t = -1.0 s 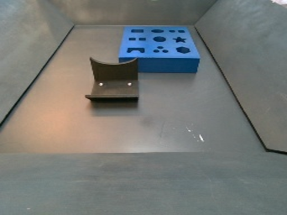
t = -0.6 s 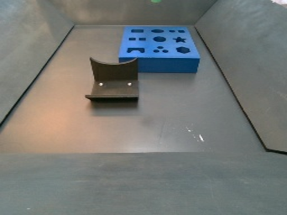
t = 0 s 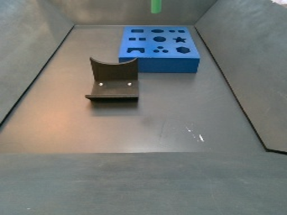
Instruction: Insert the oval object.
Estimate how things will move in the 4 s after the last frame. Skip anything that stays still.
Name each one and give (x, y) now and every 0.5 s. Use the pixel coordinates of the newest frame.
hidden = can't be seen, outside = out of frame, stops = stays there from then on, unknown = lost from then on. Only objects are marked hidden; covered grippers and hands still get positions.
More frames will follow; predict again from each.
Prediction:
green oval peg: (156, 6) (157, 11) (157, 15) (157, 13) (158, 13) (159, 15) (158, 16) stops

